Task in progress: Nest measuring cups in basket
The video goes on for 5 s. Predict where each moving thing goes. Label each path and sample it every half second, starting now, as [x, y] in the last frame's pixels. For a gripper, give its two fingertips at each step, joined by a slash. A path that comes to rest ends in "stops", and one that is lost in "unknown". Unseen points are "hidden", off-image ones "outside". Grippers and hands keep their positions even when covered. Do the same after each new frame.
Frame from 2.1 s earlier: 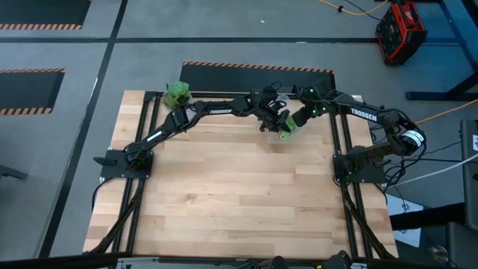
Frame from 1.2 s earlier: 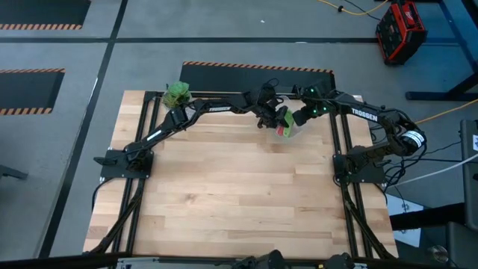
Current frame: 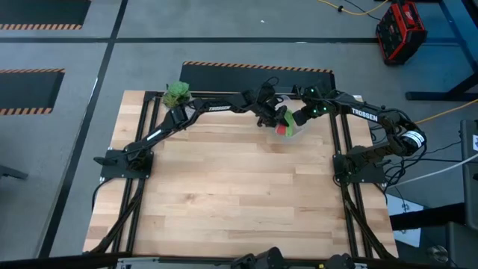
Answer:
green measuring cup: [288, 121] [288, 120] [289, 120] [289, 117] [289, 115] [289, 110] [290, 108] stops
red measuring cup: [282, 126] [282, 125] [282, 123] [282, 120] [282, 118] [282, 115] stops
robot's left gripper: [284, 128]/[289, 126] [283, 126]/[288, 124] [283, 127]/[288, 125] [282, 121]/[287, 119] [282, 119]/[287, 118] [281, 116]/[286, 115] stops

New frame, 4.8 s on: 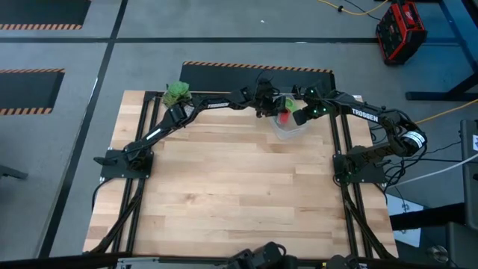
robot's left gripper: [281, 114]/[287, 112] [283, 113]/[289, 111] [281, 114]/[287, 114] [280, 112]/[286, 112] [277, 106]/[283, 105] [280, 103]/[286, 102] [280, 101]/[285, 100] [281, 101]/[287, 101] [283, 99]/[288, 99] [287, 88]/[292, 88] [291, 73]/[295, 75]
robot's right gripper: [304, 115]/[304, 115] [304, 114]/[304, 114] [304, 114]/[304, 114] [304, 114]/[304, 114] [304, 114]/[304, 114] [305, 116]/[305, 116] [305, 119]/[305, 119] [304, 119]/[306, 119] [303, 118]/[305, 117] [307, 112]/[309, 112] [313, 101]/[315, 100]

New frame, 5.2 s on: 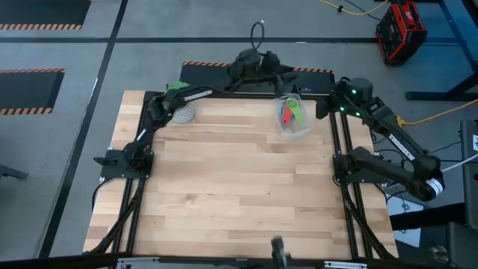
robot's left gripper: [294, 69]/[297, 75] [263, 86]/[265, 98] [225, 117]/[227, 129] [199, 133]/[201, 142] [189, 137]/[190, 146] [185, 134]/[188, 143] [185, 133]/[187, 141] [183, 129]/[187, 137] [183, 129]/[187, 137] [185, 132]/[188, 140] [190, 152]/[189, 161]
robot's right gripper: [314, 98]/[316, 97] [321, 102]/[322, 100] [324, 105]/[326, 103] [323, 107]/[324, 105] [322, 111]/[324, 109] [324, 122]/[324, 120] [329, 131]/[330, 129] [315, 132]/[314, 129] [301, 142]/[301, 139] [296, 148]/[296, 145] [296, 148]/[296, 145]

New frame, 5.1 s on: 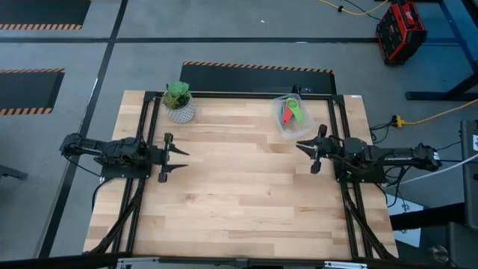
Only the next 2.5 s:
robot's left gripper: [190, 156]/[189, 165] [190, 143]/[191, 152] [190, 136]/[191, 145] stops

